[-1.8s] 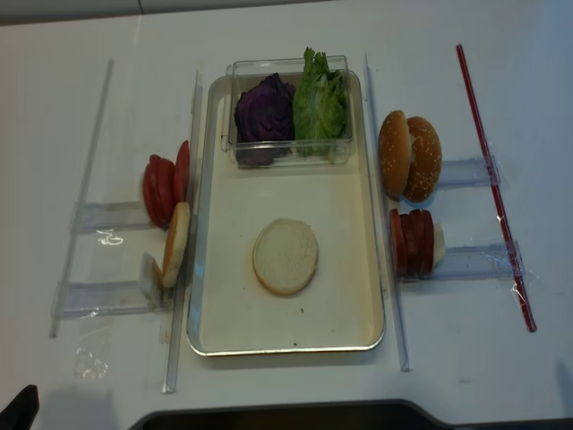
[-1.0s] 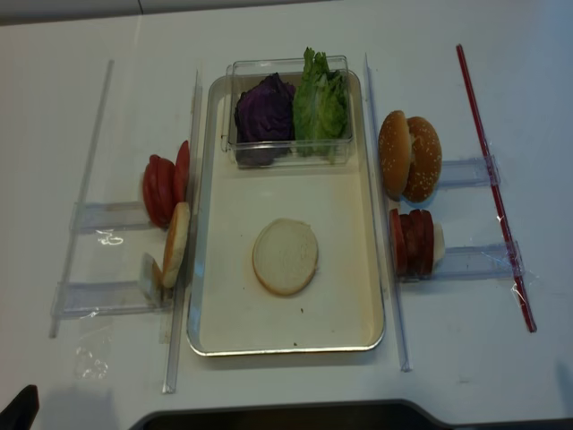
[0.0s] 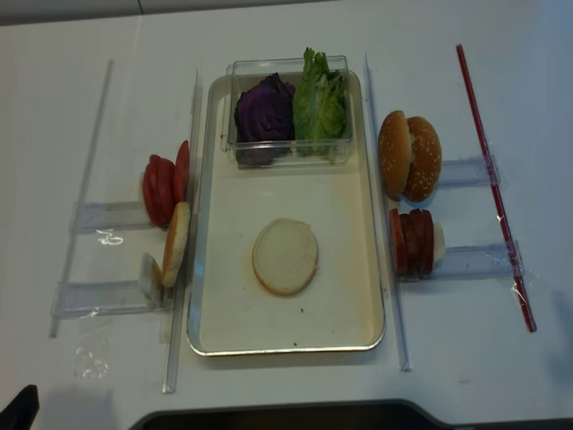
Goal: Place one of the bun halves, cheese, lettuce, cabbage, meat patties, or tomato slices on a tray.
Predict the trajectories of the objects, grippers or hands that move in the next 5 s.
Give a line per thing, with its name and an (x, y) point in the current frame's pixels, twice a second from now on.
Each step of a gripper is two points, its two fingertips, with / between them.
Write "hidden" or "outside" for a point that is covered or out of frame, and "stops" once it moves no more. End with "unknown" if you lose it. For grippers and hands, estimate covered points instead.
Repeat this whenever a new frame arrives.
right gripper: outside outside outside (390, 17)/(434, 6) (327, 33)/(365, 22) (310, 68)/(345, 57) (306, 86)/(339, 75) (301, 97)/(333, 86) (303, 114)/(336, 106) (306, 120)/(335, 113) (318, 121)/(327, 119)

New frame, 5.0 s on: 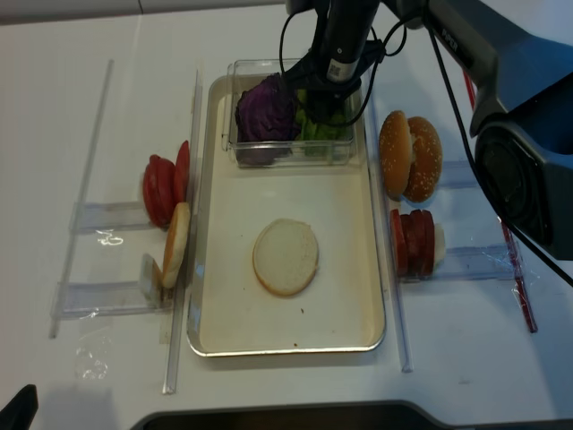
green lettuce leaf: (323, 107) (323, 103) (323, 96) (322, 89) (322, 90) (322, 99) (321, 112) (304, 171) (300, 224) (294, 244) (288, 255)
right gripper: (319, 121)/(326, 119) (320, 117)/(326, 115) (320, 101)/(326, 100) (320, 86)/(327, 84) (320, 83)/(326, 81) (319, 92)/(326, 90) (317, 106)/(324, 103) (299, 165)/(305, 162) (293, 219)/(299, 217) (286, 238)/(292, 235) (278, 248)/(284, 245)

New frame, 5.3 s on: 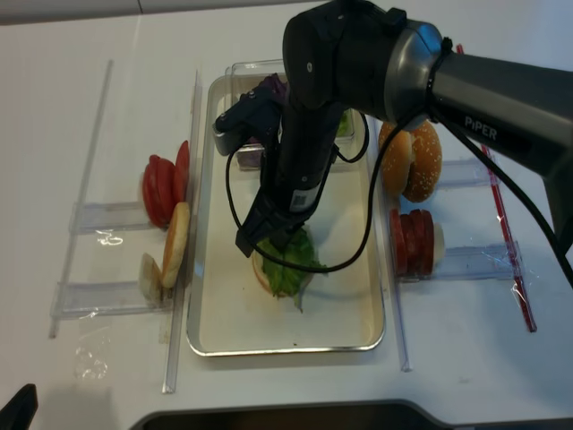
right gripper: (278, 250)/(284, 247) (264, 266)/(298, 234) (270, 221)/(305, 183) (287, 157)/(327, 125) (365, 69)/(404, 52) (451, 30)/(492, 21) (500, 37)/(544, 30) outside outside outside outside

